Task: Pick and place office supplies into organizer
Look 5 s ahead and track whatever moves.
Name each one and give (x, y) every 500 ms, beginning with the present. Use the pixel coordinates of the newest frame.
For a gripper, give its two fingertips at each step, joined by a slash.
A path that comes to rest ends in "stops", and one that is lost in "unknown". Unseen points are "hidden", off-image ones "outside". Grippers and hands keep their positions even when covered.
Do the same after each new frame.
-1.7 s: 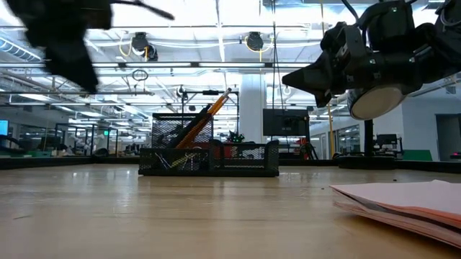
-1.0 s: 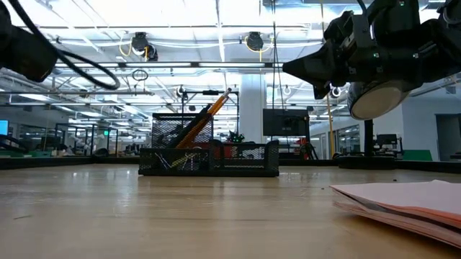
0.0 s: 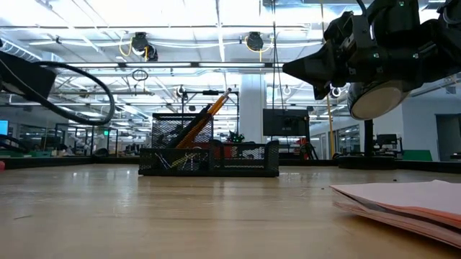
red-handled scissors: (1, 165) (83, 85) (140, 44) (161, 64) (182, 84) (191, 94) (191, 98) (187, 103) (186, 108) (188, 112) (189, 112)
black mesh desk organizer: (205, 153) (205, 153) (205, 153) (205, 153) (205, 153) (200, 152) (192, 152) stops
robot's left gripper: outside (108, 92)/(108, 91) outside (219, 15)/(220, 14) (221, 57)/(222, 56) (202, 74)/(204, 73) (209, 75)/(209, 75) (203, 80)/(204, 80) (201, 90)/(203, 90) (202, 89)/(209, 89) (200, 81)/(207, 81)

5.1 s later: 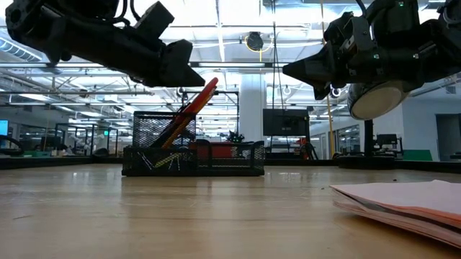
robot's left gripper: (198, 80)/(205, 80) (167, 48)/(169, 48) (136, 85)/(136, 85) (137, 167)/(137, 167) (143, 173)/(143, 173) (150, 168)/(150, 168) (138, 58)/(137, 58) (111, 28)/(111, 28) outside outside outside
robot's right gripper: (283, 69)/(283, 69) (283, 69)/(283, 69) (283, 80)/(283, 80) (285, 101)/(285, 101) (285, 101)/(285, 101) (285, 101)/(285, 101) (286, 94)/(286, 94) (285, 86)/(285, 86) (302, 76)/(302, 76) (319, 73)/(319, 73) (320, 64)/(320, 64)

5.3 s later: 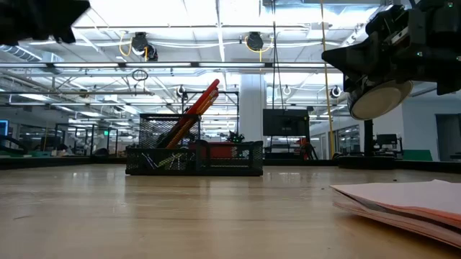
robot's left gripper: outside (96, 50)/(96, 50) (102, 54)/(101, 54) (107, 45)/(107, 45) (136, 6)/(135, 5) outside outside outside outside (161, 2)/outside (180, 40)/(179, 38)
robot's right gripper: (321, 55)/(321, 55) (325, 77)/(325, 77) (313, 94)/(309, 96) (331, 58)/(315, 68) (400, 38)/(359, 51) outside/(417, 39) (460, 81)/(388, 62) (399, 18)/(341, 14) outside outside outside

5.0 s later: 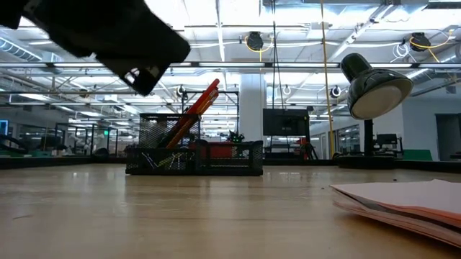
single pink sticky note: (411, 196) (411, 196) (412, 196) (413, 196) (406, 200) (398, 193) (391, 141) (361, 86) (270, 82) (229, 111) (223, 135)
pink sticky note pad: (411, 210) (411, 210) (411, 211) (412, 212) (404, 215) (398, 216) (398, 206) (398, 199) stops
robot's left gripper: (180, 40)/(179, 38) (278, 84)/(278, 82) (340, 156)/(341, 156) (339, 163)/(339, 163) (339, 164)/(340, 163) (339, 164)/(339, 163) (278, 112)/(278, 111) (202, 125)/(200, 124) (57, 16)/(52, 14) outside outside
robot's right gripper: outside outside outside outside/(459, 216) outside/(430, 236) outside (422, 154)/(422, 154) (368, 54)/(368, 54) (259, 64)/(259, 64) (226, 103)/(226, 103) (228, 128)/(228, 128)

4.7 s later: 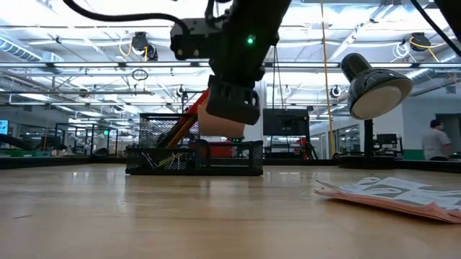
single pink sticky note: (221, 121) (224, 144) (226, 159) (227, 162) stops
pink sticky note pad: (398, 199) (398, 199) (398, 199) (398, 199) (398, 199) (398, 199) (397, 198) (397, 193) (400, 189) (404, 184) (350, 139)
robot's right gripper: (222, 110)/(222, 110) (230, 142)/(230, 142) (227, 157)/(227, 156) (225, 154)/(225, 142) (239, 74)/(239, 71) (340, 55)/(326, 65) (400, 196)/(378, 177) (414, 216)/(391, 191) (424, 219)/(412, 205) (421, 187)/(421, 187) (366, 99)/(366, 99)

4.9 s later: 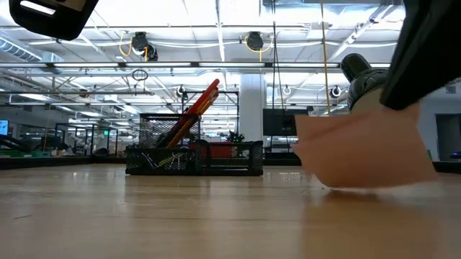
pink sticky note pad: (364, 147) (296, 104) (251, 101) (232, 121) (229, 136) (228, 148) (229, 158) (229, 163) stops
robot's left gripper: outside outside outside outside outside outside outside outside outside (50, 79)/(36, 80) outside
robot's right gripper: (375, 108)/(375, 108) (320, 71)/(320, 71) (260, 70)/(260, 70) (231, 102)/(231, 102) (231, 116)/(231, 116) (234, 130)/(234, 130) (230, 150)/(230, 150) (225, 161)/(231, 152) (214, 138)/(222, 127) (214, 43)/(216, 43) (258, 29)/(258, 29)

